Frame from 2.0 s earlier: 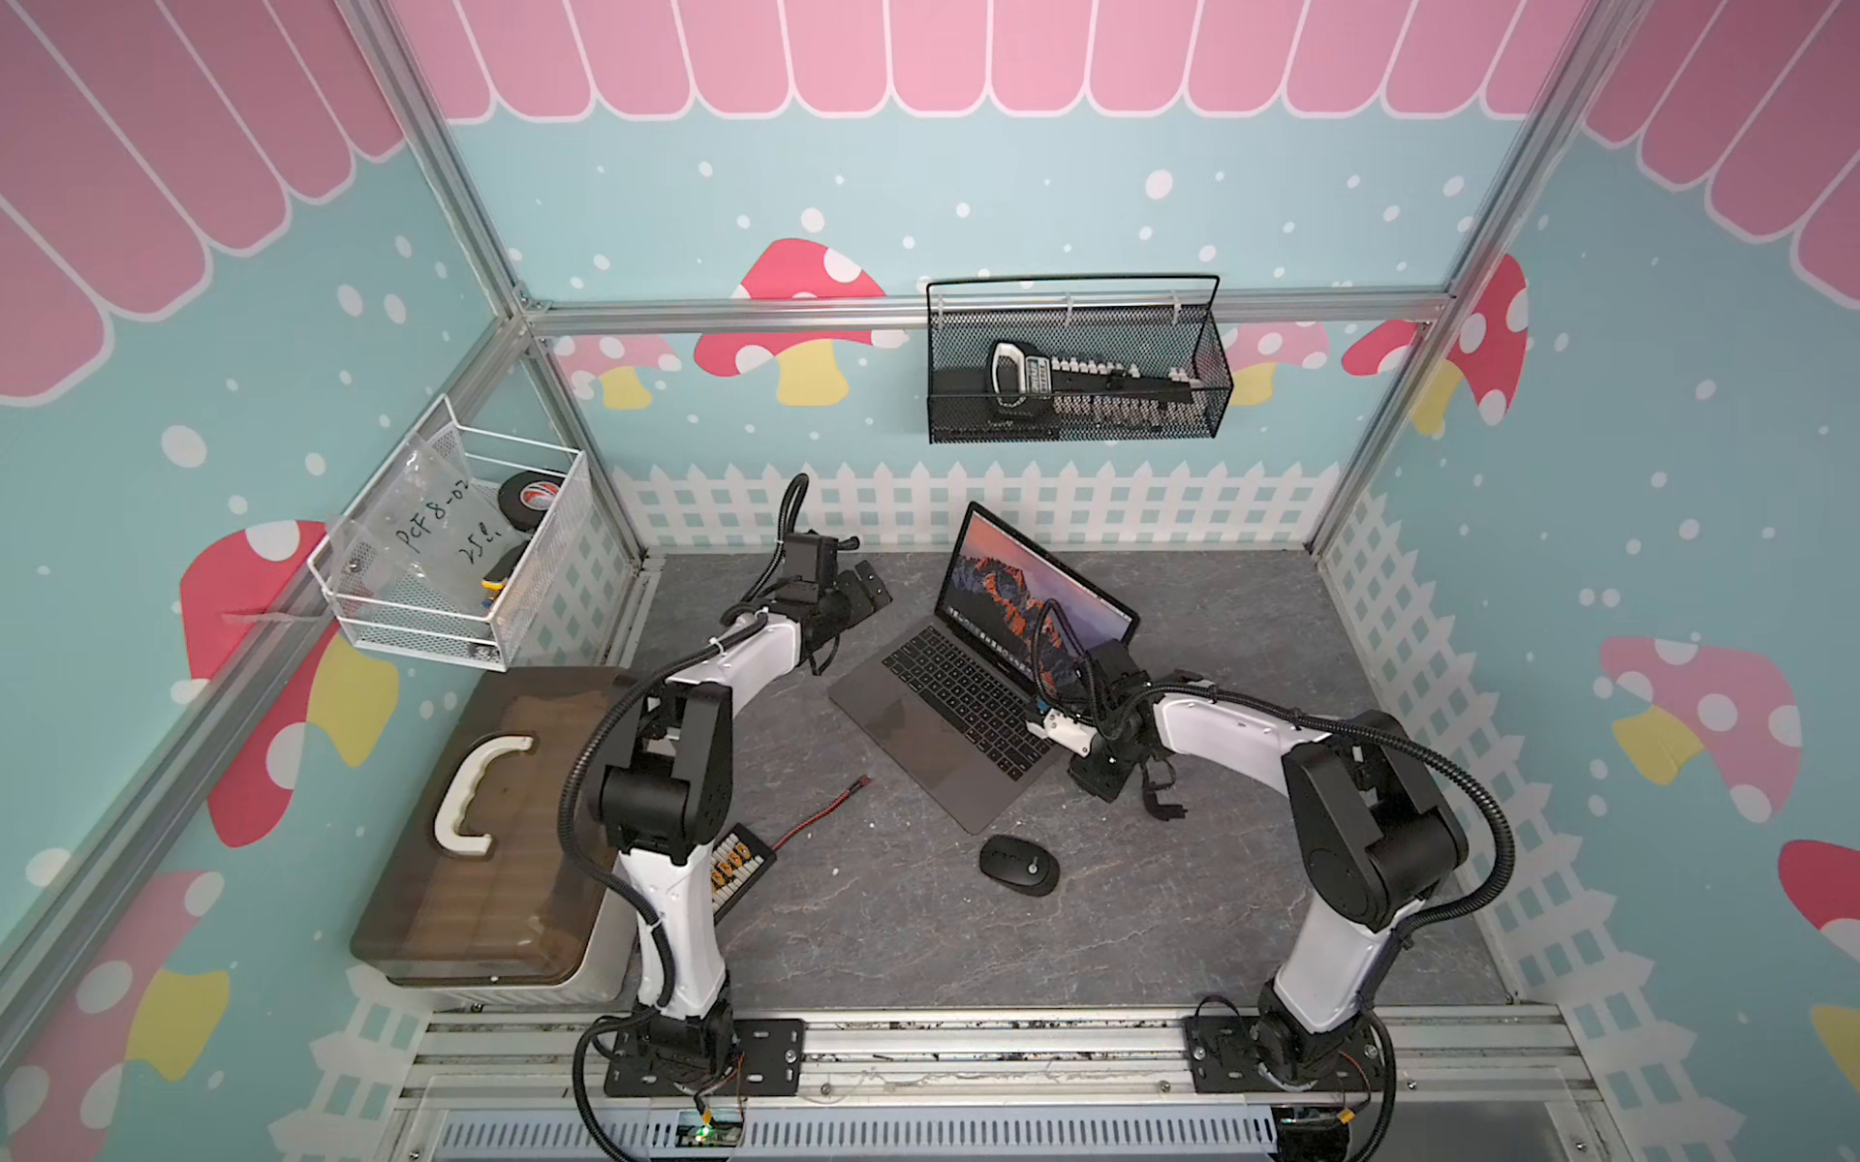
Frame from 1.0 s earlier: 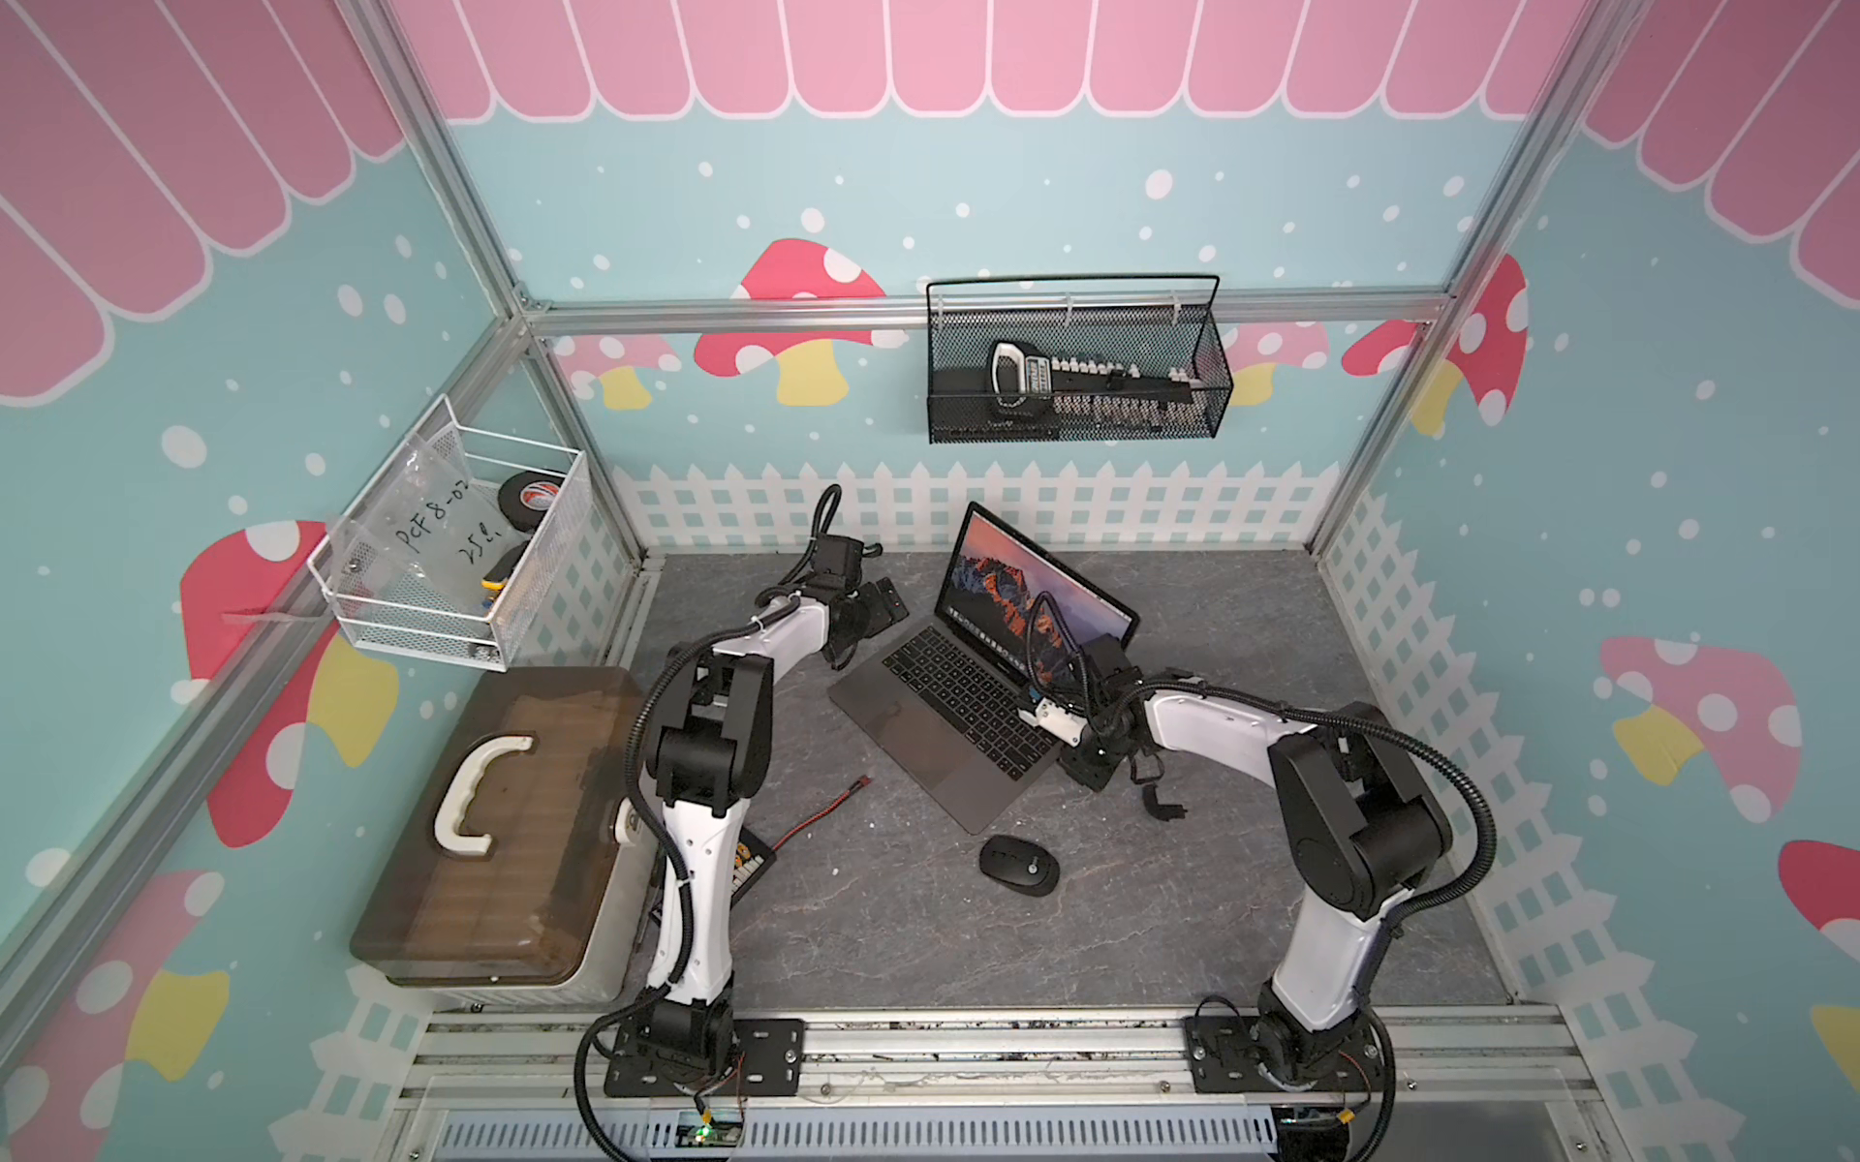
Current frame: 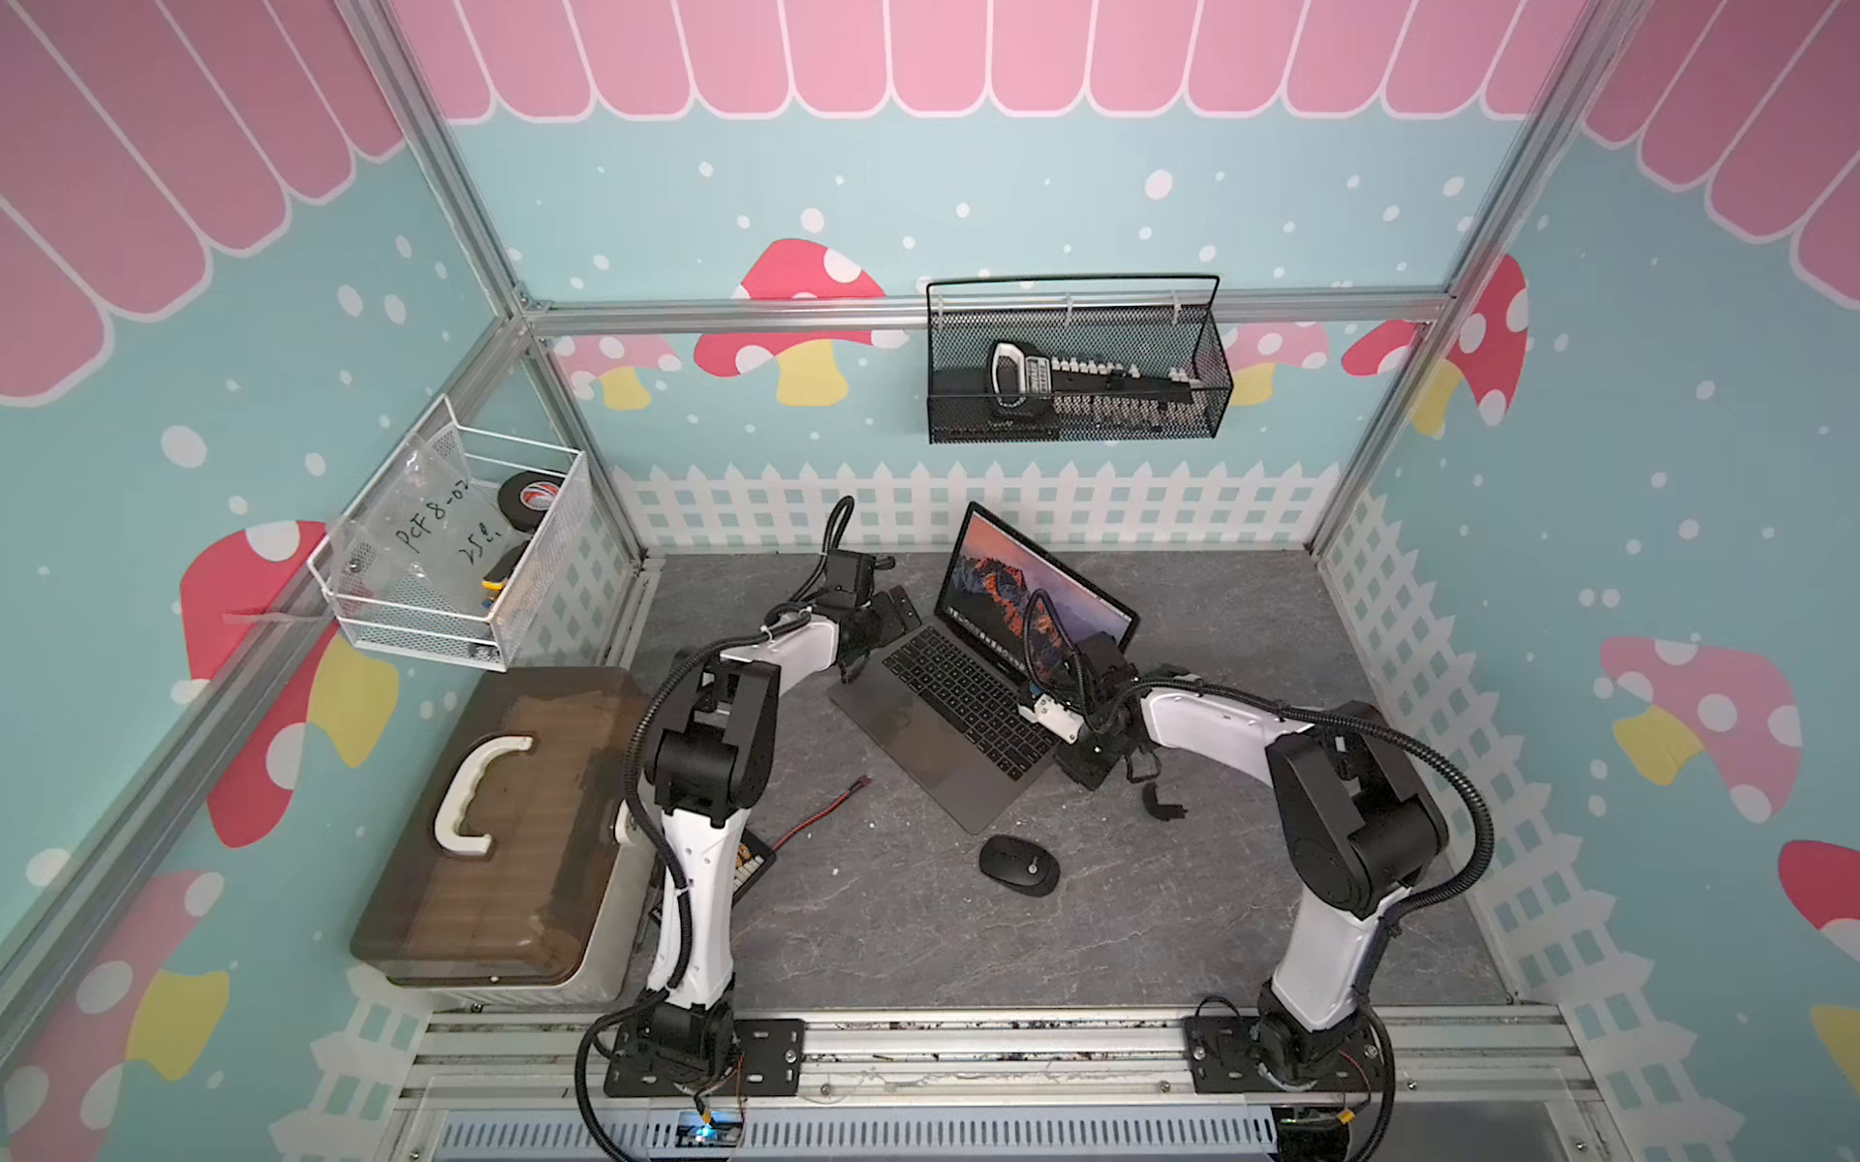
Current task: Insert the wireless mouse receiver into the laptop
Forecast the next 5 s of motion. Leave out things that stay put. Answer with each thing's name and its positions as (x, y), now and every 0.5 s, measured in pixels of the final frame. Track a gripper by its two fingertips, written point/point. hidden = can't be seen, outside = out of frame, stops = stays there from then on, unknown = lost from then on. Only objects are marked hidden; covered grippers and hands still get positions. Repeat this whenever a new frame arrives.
tiny USB mouse receiver: (1058, 752) hidden hidden hidden hidden hidden hidden (1064, 729) (1062, 726) stops
robot's left gripper: (864, 643)/(913, 615) (868, 643)/(917, 616) (884, 645)/(934, 620) (879, 644)/(929, 619) (849, 635)/(899, 608) (855, 643)/(908, 619) (859, 658)/(912, 634) (841, 682)/(896, 653) (894, 739)/(953, 712) (819, 643)/(876, 616) (825, 685)/(880, 659)
robot's right gripper: (1066, 769)/(1071, 762) (1064, 769)/(1069, 763) (1059, 763)/(1065, 756) (1047, 759)/(1073, 737) (1034, 734)/(1096, 749) (1010, 728)/(1063, 755) (1011, 713)/(1054, 752) (1028, 693)/(1070, 733) (1034, 669)/(1082, 696) (1059, 663)/(1113, 670) (1056, 628)/(1086, 616)

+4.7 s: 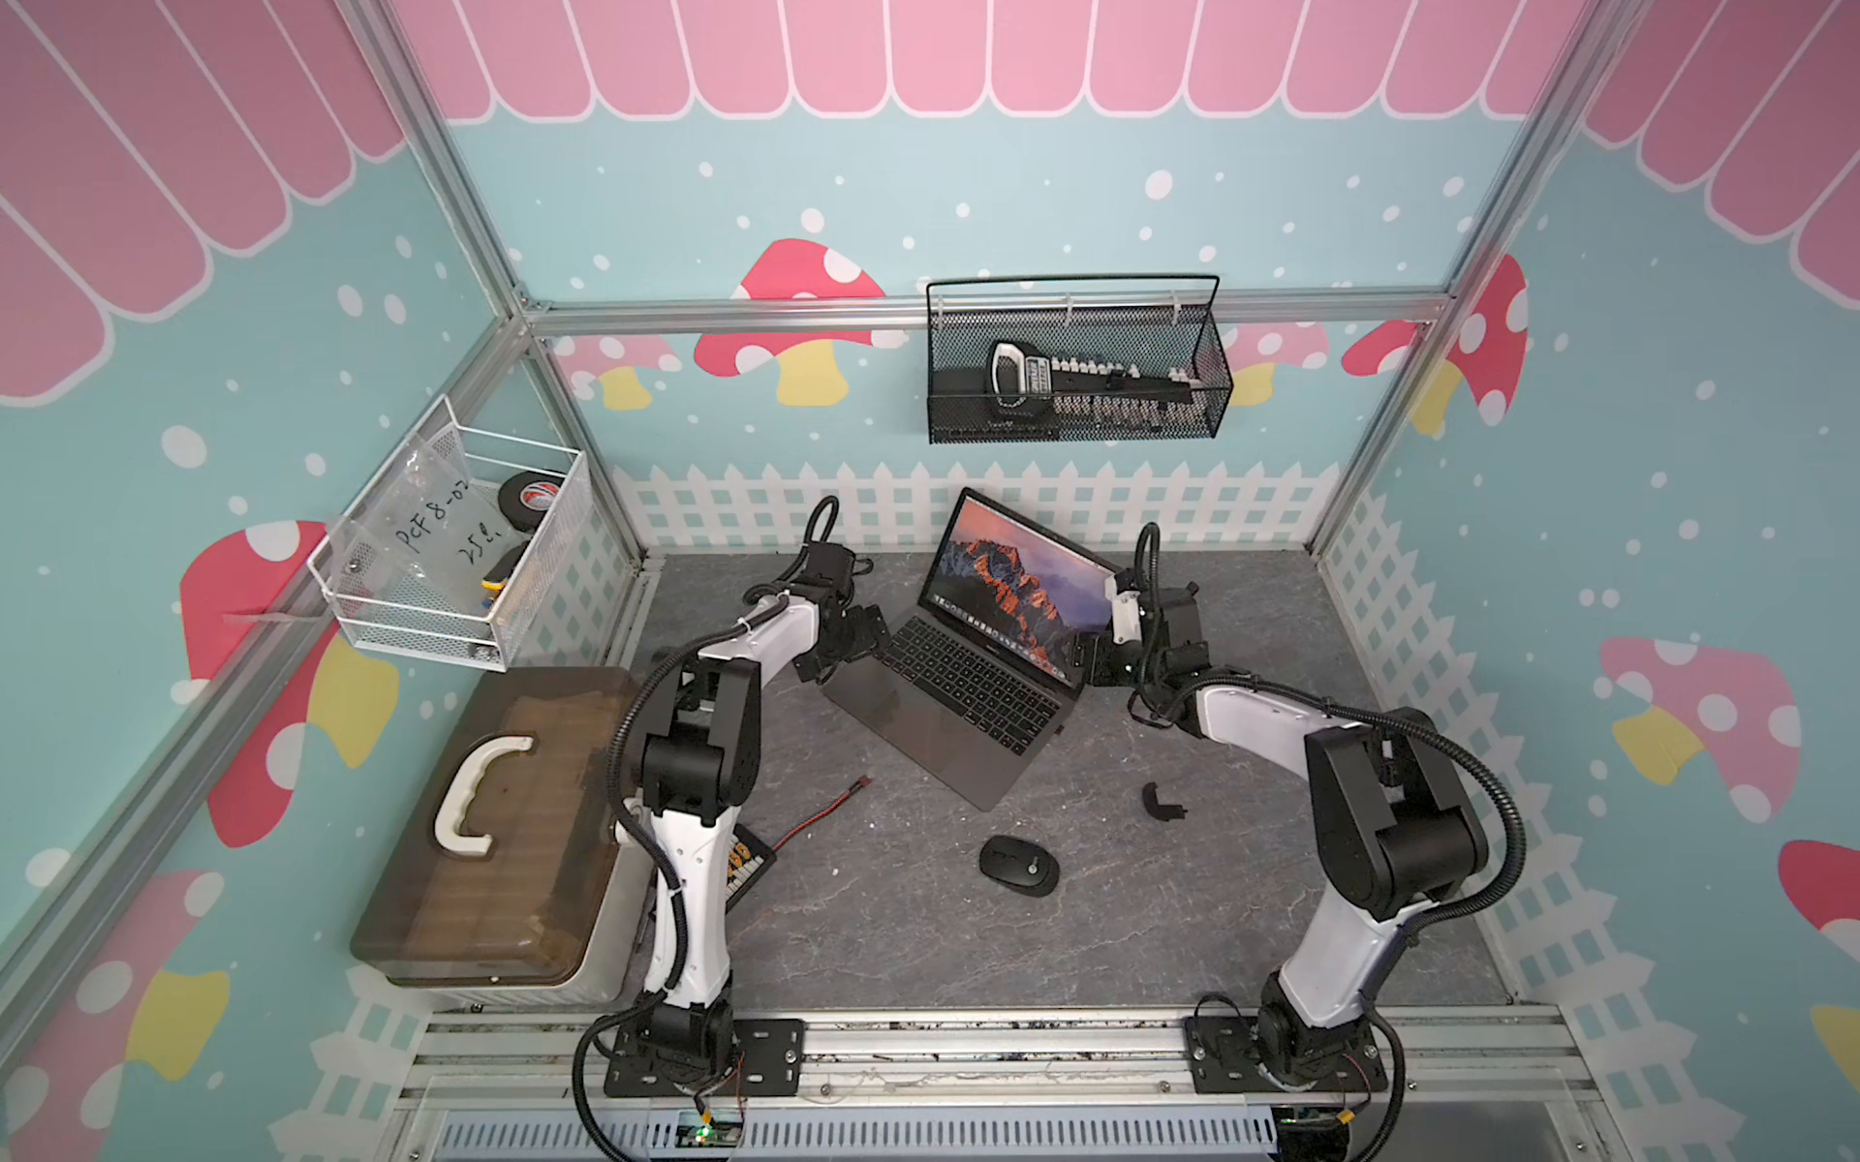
open grey laptop: (979, 648) (976, 639) (974, 630) (974, 630) (978, 632) (1017, 643) (1032, 648) stops
black wireless mouse: (1017, 863) (1017, 863) (1017, 863) (1017, 863) (1017, 863) (1017, 863) (1017, 863) (1020, 858) (1044, 760) (1054, 766) (1053, 780)
tiny USB mouse receiver: (1061, 726) (1065, 706) (1069, 686) (1069, 686) (1077, 684) (1117, 664) (1131, 657) (1131, 657) hidden hidden hidden
robot's left gripper: (825, 665)/(880, 641) (825, 700)/(880, 672) (891, 741)/(949, 714) (866, 739)/(927, 714) (846, 680)/(902, 658) (927, 736)/(978, 708) (893, 755)/(947, 724) (872, 754)/(932, 733) (934, 711)/(981, 766) (1009, 723)/(1024, 794) (1021, 772)/(1022, 783)
robot's right gripper: (1056, 644)/(1107, 645) (1053, 615)/(1077, 597) (1063, 647)/(1094, 602) (1125, 663)/(1189, 665) (1125, 712)/(1184, 735) (1041, 802)/(1096, 790) (1003, 887)/(1049, 845) (1018, 881)/(1045, 850) (1053, 767)/(1082, 749) (1046, 795)/(1067, 775) (1038, 790)/(1057, 772)

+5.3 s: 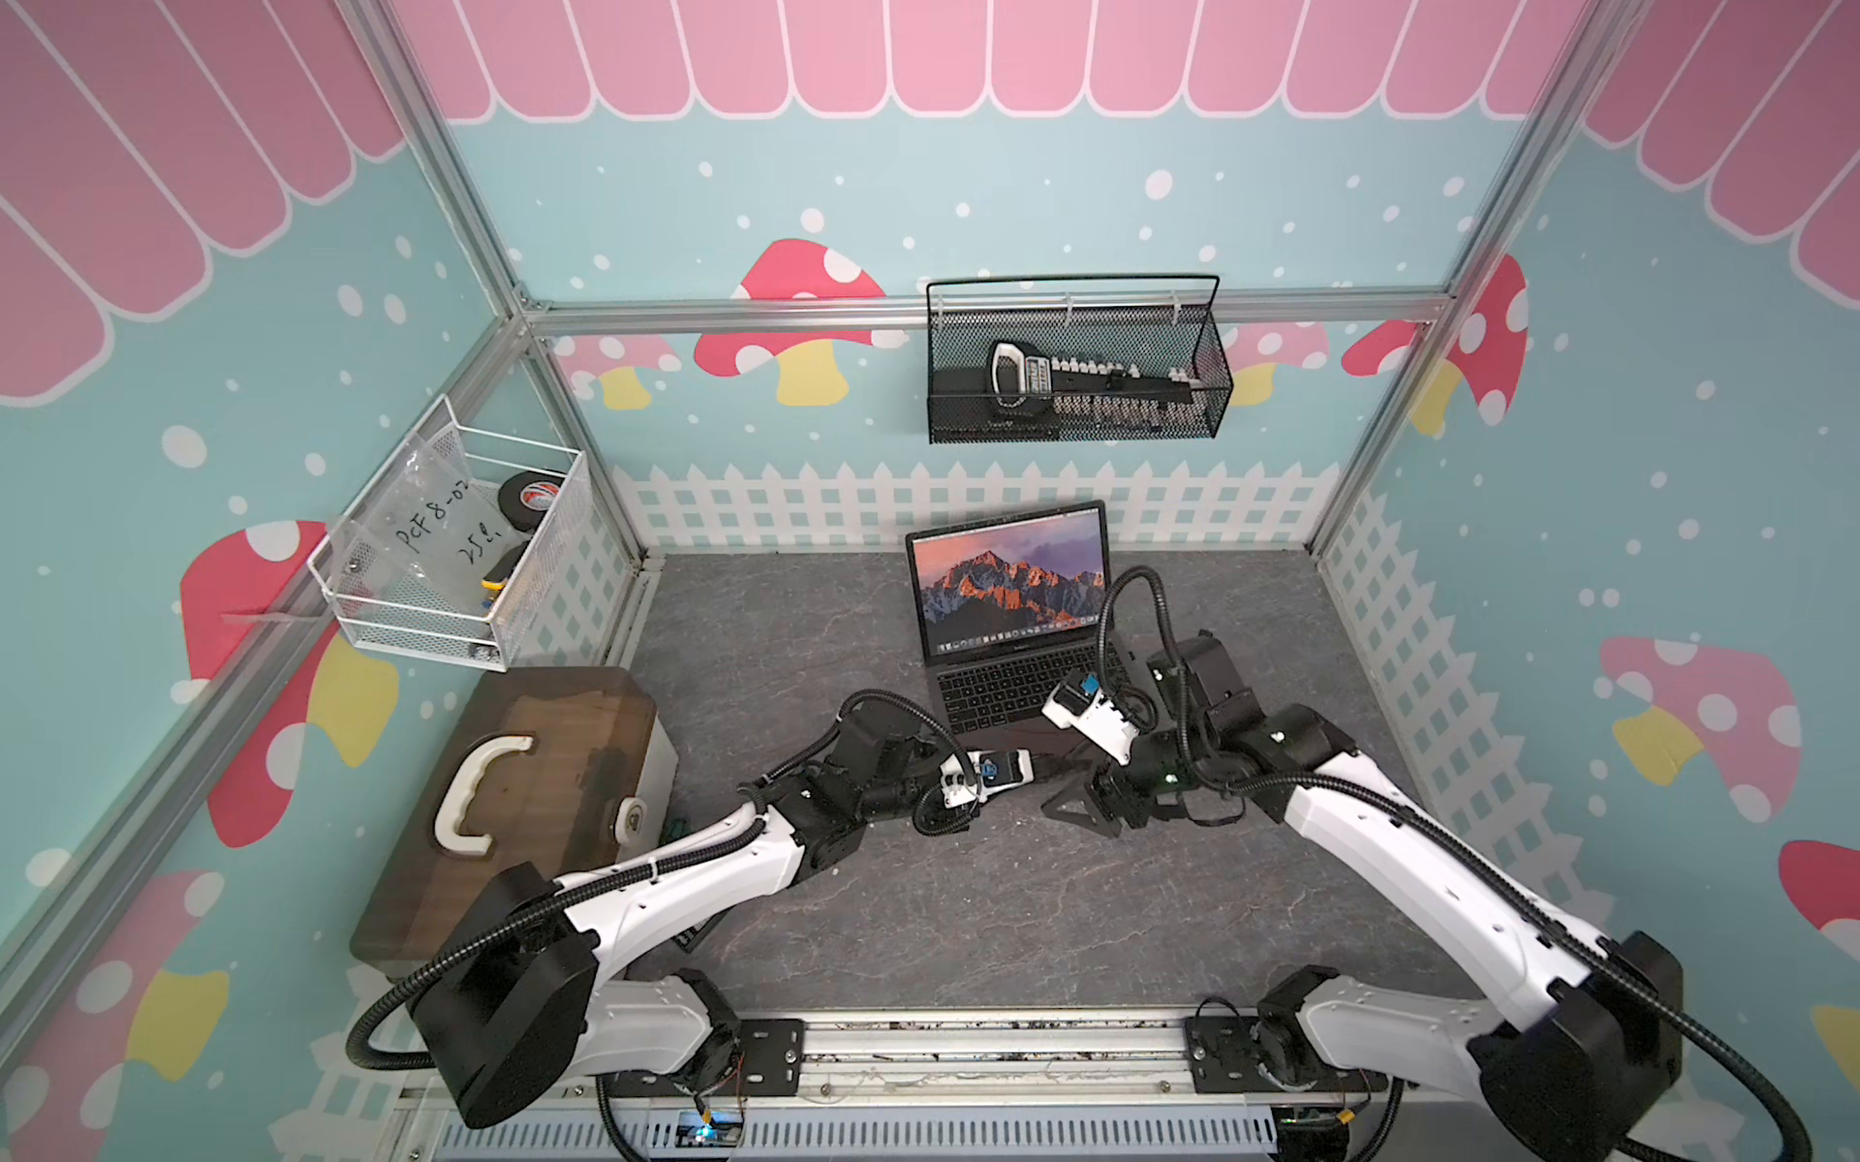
black wireless mouse: (1046, 770) (1039, 777) (1031, 782) (1031, 768) (1047, 735) (1063, 674) (1054, 652) (1017, 637) (1008, 634) (1010, 640) (1020, 645)
robot's left gripper: (1012, 768)/(1014, 783) (1021, 777)/(1022, 793) (1020, 786)/(1021, 802) (1021, 782)/(1021, 798) (1006, 746)/(1012, 801) (950, 644)/(985, 664) (937, 647)/(960, 632) (985, 638)/(993, 627) (1008, 632)/(1009, 627) (1013, 626)/(1014, 624) (1003, 618)/(1004, 616)
robot's right gripper: (1045, 809)/(1064, 766) (1055, 800)/(1075, 747) (1058, 805)/(1086, 755) (1029, 793)/(1035, 770) (1032, 754)/(1041, 734) (1061, 689)/(1076, 682) (1032, 671)/(1044, 671) (1004, 653)/(1012, 654) stops

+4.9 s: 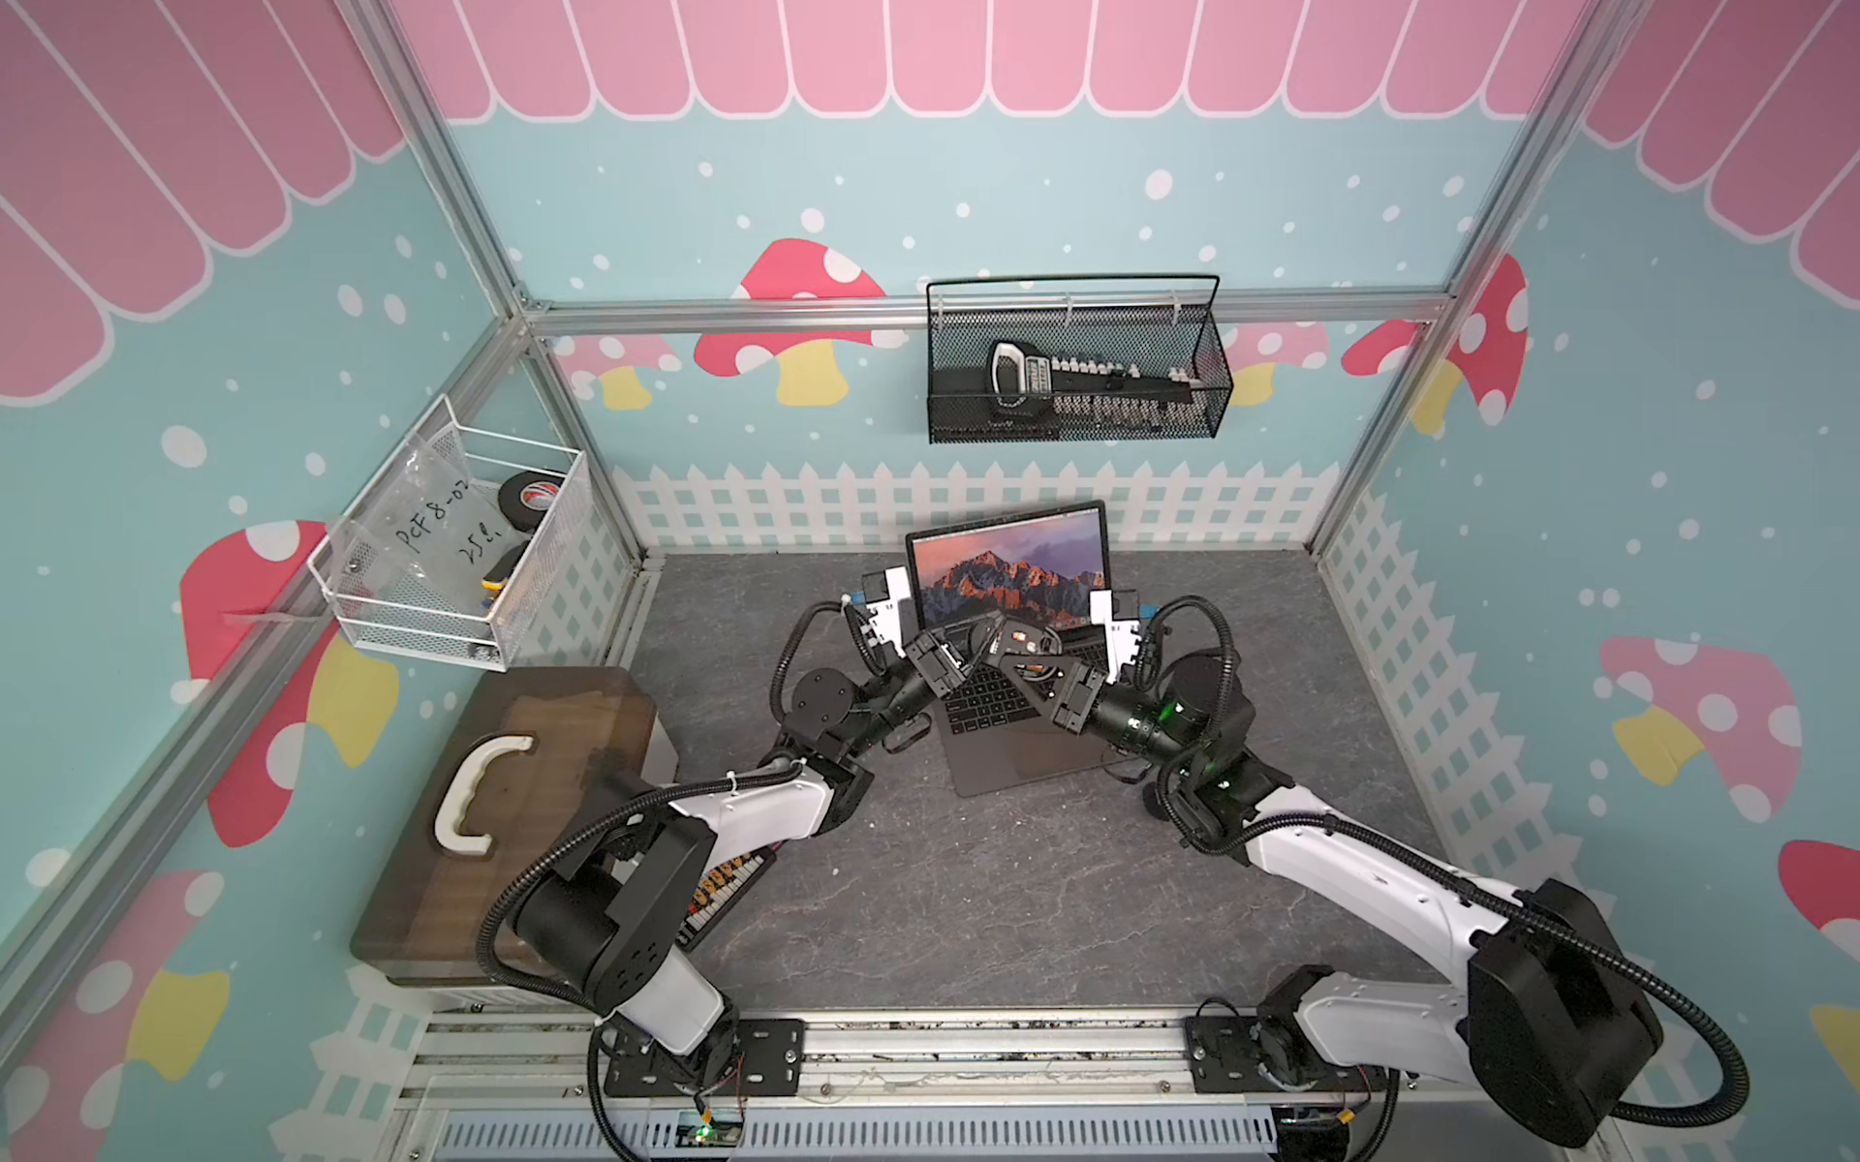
black wireless mouse: (1020, 645) (1015, 644) (992, 640) (957, 659) (939, 674) (936, 680) (936, 677) (934, 672) (940, 635) (945, 598) (935, 598)
black mouse battery cover: (1162, 805) (1162, 805) (1162, 805) (1162, 805) (1162, 805) (1162, 805) (1160, 807) (1143, 747) (1064, 652) (987, 571) (981, 565)
robot's left gripper: (1003, 618)/(1004, 617) (1016, 628)/(1016, 628) (980, 623)/(984, 621) (952, 645)/(959, 642) (932, 664)/(939, 660) (933, 669)/(939, 663) (932, 667)/(937, 661) (929, 663)/(935, 658) (937, 621)/(939, 614) (943, 590)/(942, 582) (930, 594)/(927, 585)
robot's right gripper: (1003, 661)/(1009, 662) (1004, 659)/(1009, 660) (1035, 670)/(1064, 671) (1116, 765)/(1173, 763) (1135, 803)/(1169, 797) (1141, 812)/(1159, 808) (1161, 802)/(1163, 802) (1150, 724)/(1152, 724) (1044, 621)/(1044, 622) (982, 584)/(982, 585) (984, 576)/(984, 576)

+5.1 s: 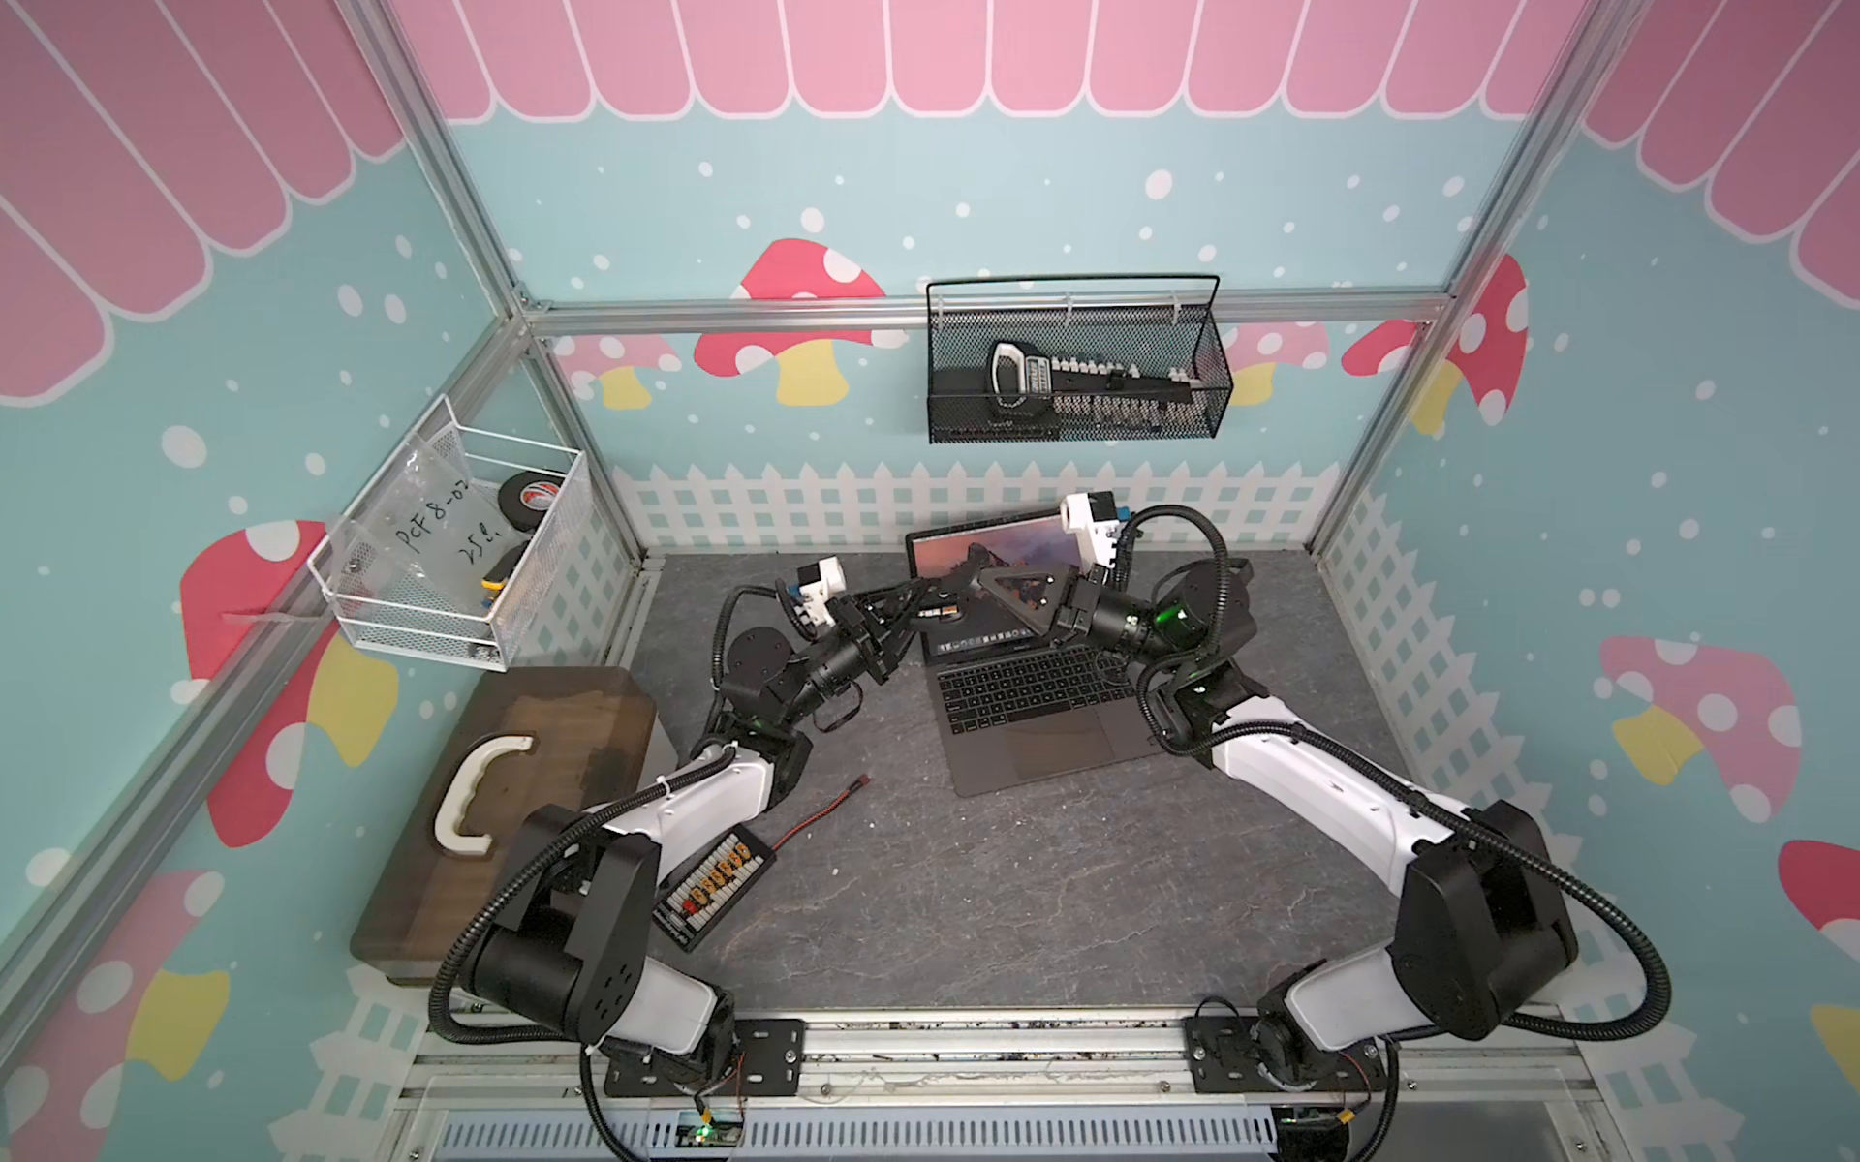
robot's right gripper: (982, 575)/(981, 575) (973, 576)/(973, 576) (970, 583)/(969, 584) (964, 590)/(964, 591) (961, 593)/(960, 594) (960, 592)/(959, 594) (961, 592)/(960, 596) (963, 593)/(962, 599) (964, 600)/(965, 607) stops

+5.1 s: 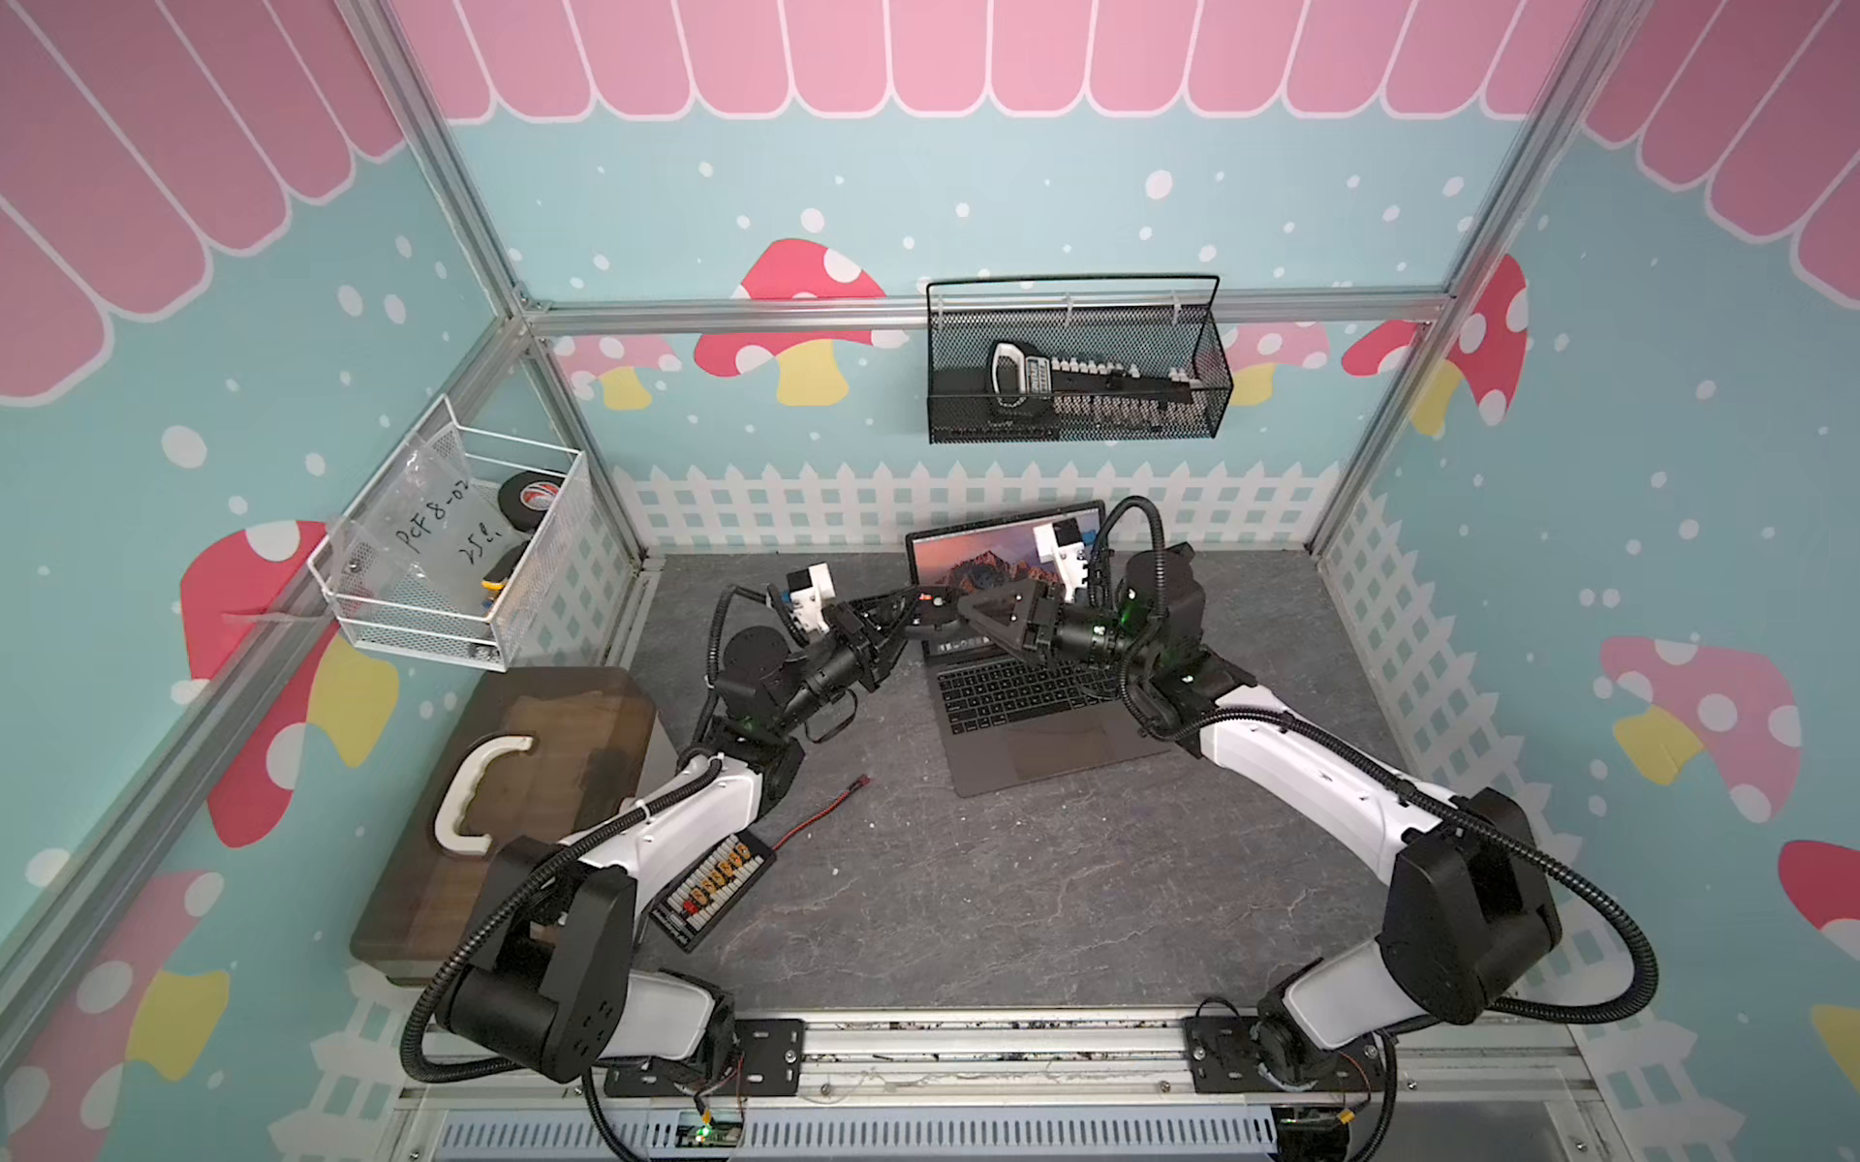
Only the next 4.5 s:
robot's left gripper: (922, 604)/(921, 595) (931, 610)/(931, 601) (935, 614)/(934, 606) (936, 616)/(936, 607) (937, 617)/(937, 608) (939, 619)/(939, 610) stops
robot's right gripper: (960, 603)/(966, 616) (958, 602)/(975, 620) (981, 629)/(1019, 635) (1002, 625)/(1004, 625) (993, 626)/(994, 626) (985, 630)/(986, 630) (978, 620)/(1007, 625) (970, 634)/(1003, 638) (962, 632)/(990, 636) (944, 635)/(974, 638)

